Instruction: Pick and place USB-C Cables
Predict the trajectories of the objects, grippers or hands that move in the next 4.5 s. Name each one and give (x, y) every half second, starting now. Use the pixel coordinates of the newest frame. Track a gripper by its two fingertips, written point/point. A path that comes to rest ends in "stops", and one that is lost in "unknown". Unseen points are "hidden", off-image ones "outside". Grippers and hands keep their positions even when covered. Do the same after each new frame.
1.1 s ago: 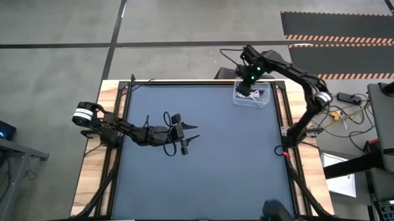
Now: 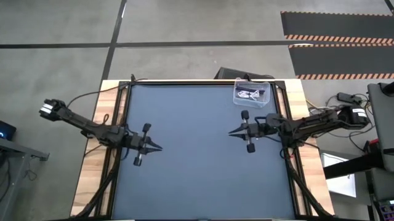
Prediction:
robot's left gripper: (161, 149)/(161, 149) (157, 137)/(157, 137) (158, 137)/(158, 138) (159, 139)/(159, 139) (161, 140)/(161, 141) (163, 142)/(163, 143) (164, 145)/(164, 145) (165, 146)/(165, 147) stops
robot's right gripper: (228, 134)/(228, 134) (238, 129)/(238, 129) (250, 123)/(250, 123) (266, 118)/(266, 118) (257, 117)/(257, 117) (247, 126)/(247, 126) stops

